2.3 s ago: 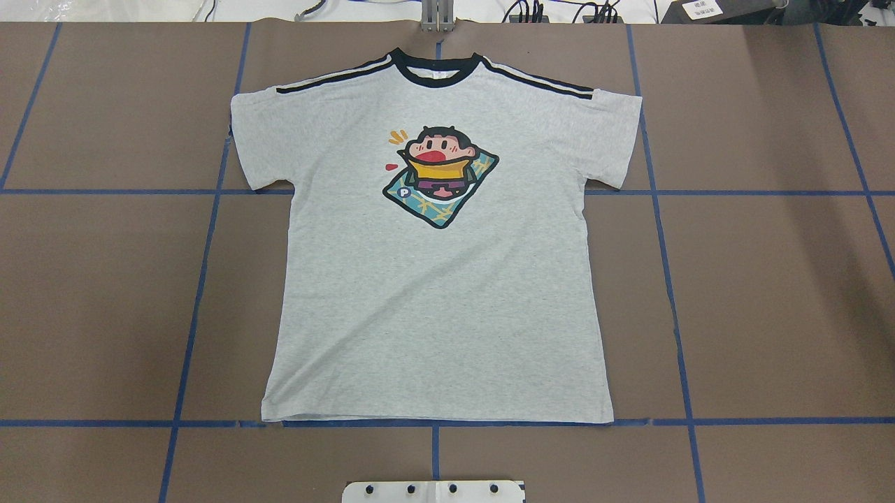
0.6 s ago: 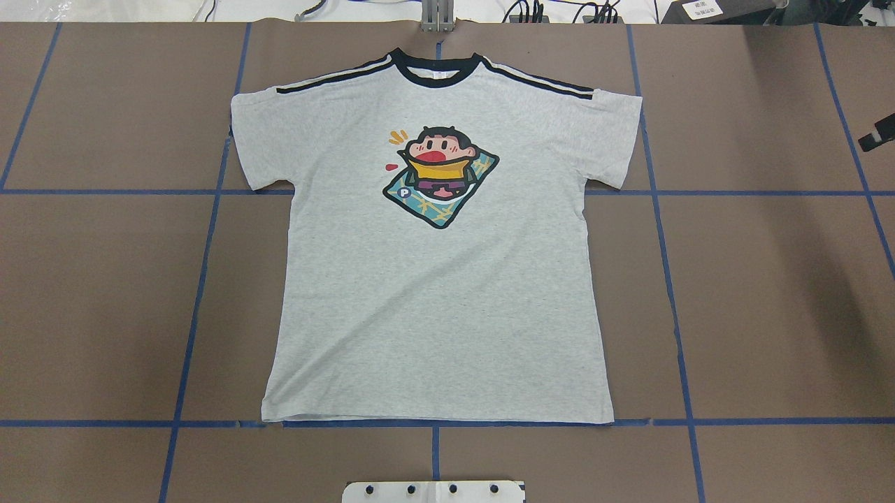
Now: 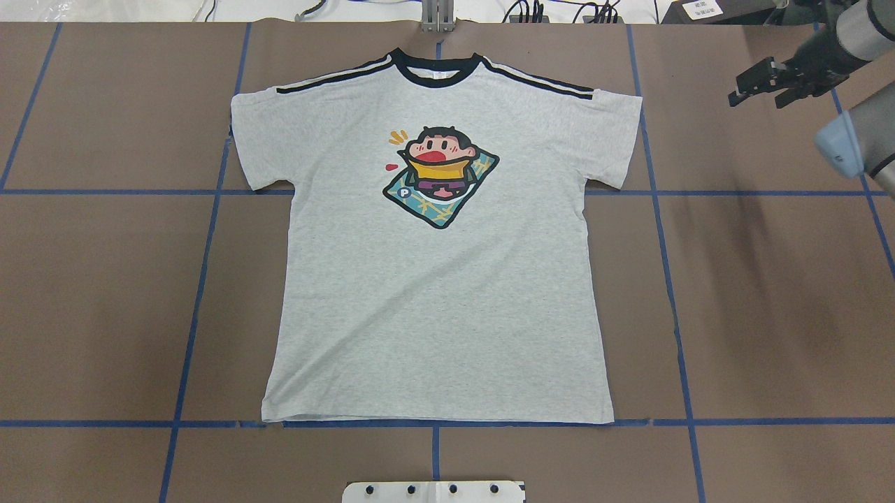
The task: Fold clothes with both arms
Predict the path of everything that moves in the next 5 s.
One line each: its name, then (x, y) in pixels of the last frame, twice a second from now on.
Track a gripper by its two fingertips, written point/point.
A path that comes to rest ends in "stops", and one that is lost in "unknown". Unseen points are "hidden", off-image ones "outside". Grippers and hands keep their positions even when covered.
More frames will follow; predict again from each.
robot's left gripper: outside outside outside outside outside outside outside outside outside outside (140, 103)/(185, 109)
robot's right gripper: (723, 102)/(767, 103) (626, 86)/(667, 98) (622, 85)/(657, 99) (629, 91)/(644, 97) (628, 87)/(628, 87) (569, 77)/(569, 77) (536, 72)/(536, 72) (531, 71)/(535, 73) (503, 61)/(539, 83) (513, 77)/(556, 104) (565, 92)/(611, 123)

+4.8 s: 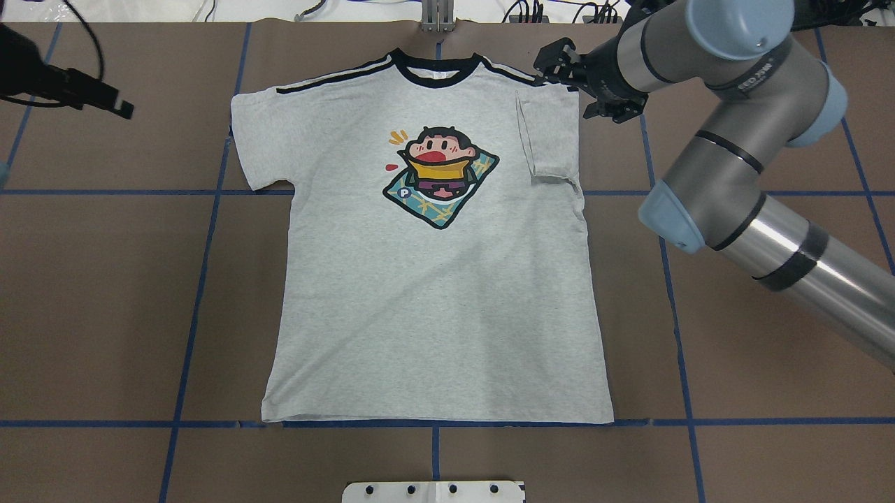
robot's left gripper: (85, 104)/(130, 114) (167, 94)/(208, 97) (201, 95)/(235, 97) (223, 102)/(249, 103) (230, 102)/(250, 103) (244, 99)/(245, 99) (290, 89)/(290, 89) (348, 107)/(349, 107) (351, 99)/(351, 98) (353, 92)/(357, 92) (350, 103)/(383, 96)
robot's right gripper: (540, 83)/(585, 113) (588, 104)/(634, 136) (594, 107)/(640, 139) (595, 107)/(641, 139) (596, 108)/(642, 140) (596, 110)/(642, 142) (597, 108)/(643, 140) (596, 113)/(642, 144) (591, 119)/(637, 147) (587, 118)/(633, 146) (561, 161)/(610, 187)

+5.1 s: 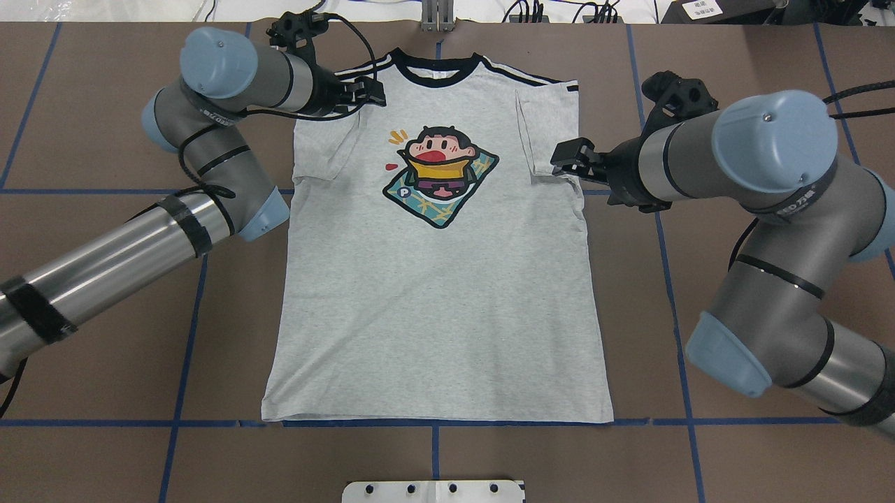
robot's left gripper: (349, 111)/(383, 104) (328, 160)/(361, 152) (323, 168)/(356, 160) (322, 169)/(355, 160) (323, 169)/(356, 160) (323, 168)/(355, 159) (322, 169)/(355, 160) (322, 169)/(355, 160) (324, 170)/(358, 160) (301, 231)/(340, 221) (271, 333)/(313, 320)
robot's right gripper: (556, 172)/(607, 199) (532, 295)/(582, 325) (547, 359)/(593, 393) (566, 383)/(609, 415) (580, 397)/(620, 425) (586, 401)/(624, 428) (588, 404)/(619, 425) (600, 412)/(606, 417) (597, 415)/(598, 416) stops

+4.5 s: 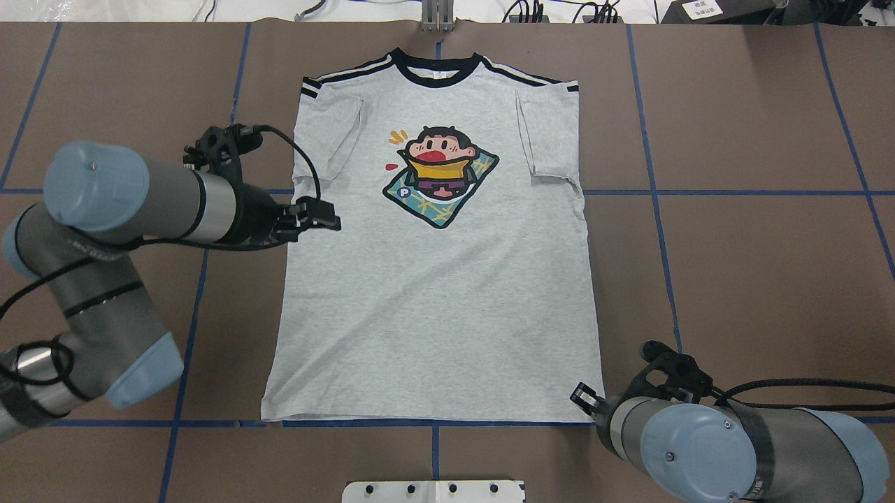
grey printed T-shirt: (438, 247) (438, 247) (438, 247) (438, 247) (438, 247) (438, 255) (439, 270) (438, 260) (437, 246) (436, 216) (435, 199)
robot's left gripper: (301, 233)/(340, 222) (270, 334)/(313, 321) (257, 419)/(298, 403) (258, 430)/(293, 416) (257, 418)/(283, 407) (272, 411)/(273, 411) (278, 434)/(279, 433) (264, 468)/(265, 467) (270, 362)/(271, 361) (269, 235)/(270, 235) (266, 181)/(268, 181)
robot's right gripper: (597, 413)/(598, 414) (598, 412)/(599, 413) (595, 409)/(597, 410) (598, 408)/(599, 409) (598, 407)/(600, 409) (599, 407)/(601, 408) (609, 418)/(611, 419) (616, 444)/(618, 445) (620, 344)/(622, 345) (611, 216)/(613, 217) (595, 149)/(596, 149)

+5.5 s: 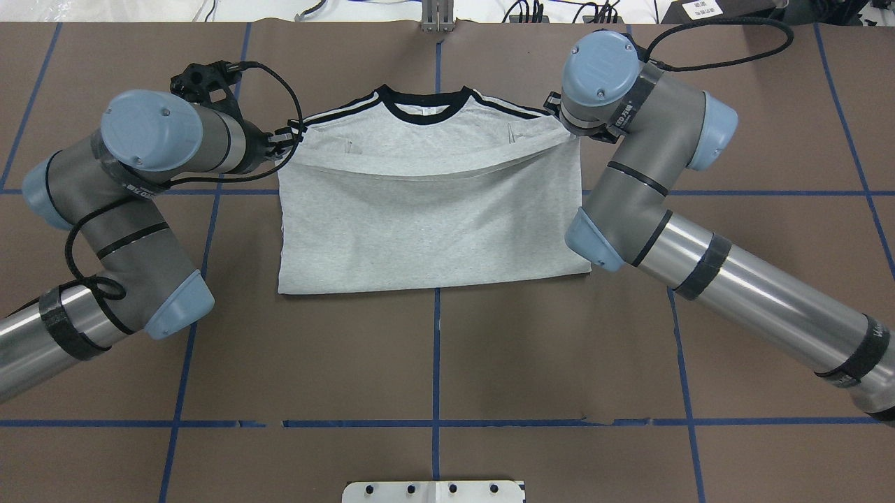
robot's left gripper: (277, 153)/(278, 153) (280, 136)/(281, 136) (287, 134)/(288, 134) (286, 135)/(287, 135) (282, 137)/(283, 137) (274, 141)/(282, 139) (273, 144)/(293, 138) (277, 141)/(296, 135) stops
robot's right gripper: (578, 129)/(579, 130) (573, 125)/(575, 126) (575, 126)/(576, 127) (573, 124)/(575, 125) (567, 120)/(571, 122) (562, 115)/(571, 120) (563, 132)/(579, 142) (569, 197)/(591, 214) (577, 239)/(599, 260) (571, 250)/(592, 271) (579, 260)/(580, 261)

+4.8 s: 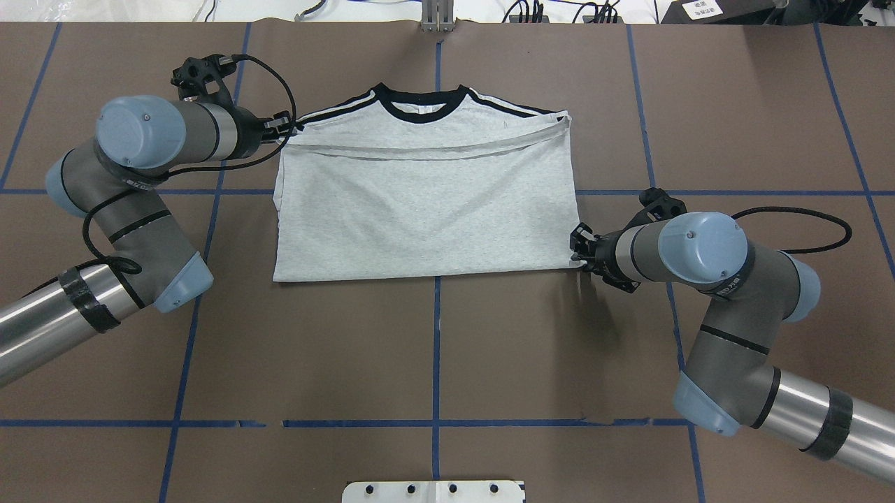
grey printed T-shirt: (428, 189) (427, 189) (452, 246) (481, 312) (509, 374) (509, 374) (509, 374) (509, 374) (507, 373) (492, 359) (478, 345)
robot's left gripper: (274, 137)/(294, 130) (274, 135)/(294, 129) (276, 133)/(296, 126) (270, 166)/(298, 154) (277, 237)/(307, 221) (308, 320)/(340, 302) (313, 356)/(345, 340) (314, 367)/(345, 353) (317, 367)/(345, 354) (318, 364)/(341, 353) (323, 341)/(324, 341)
robot's right gripper: (573, 254)/(588, 268) (577, 258)/(578, 259) (590, 302)/(590, 303) (616, 465)/(617, 466) outside (581, 446)/(629, 481) (555, 295)/(606, 333) (556, 260)/(607, 296) (553, 257)/(603, 292) stops

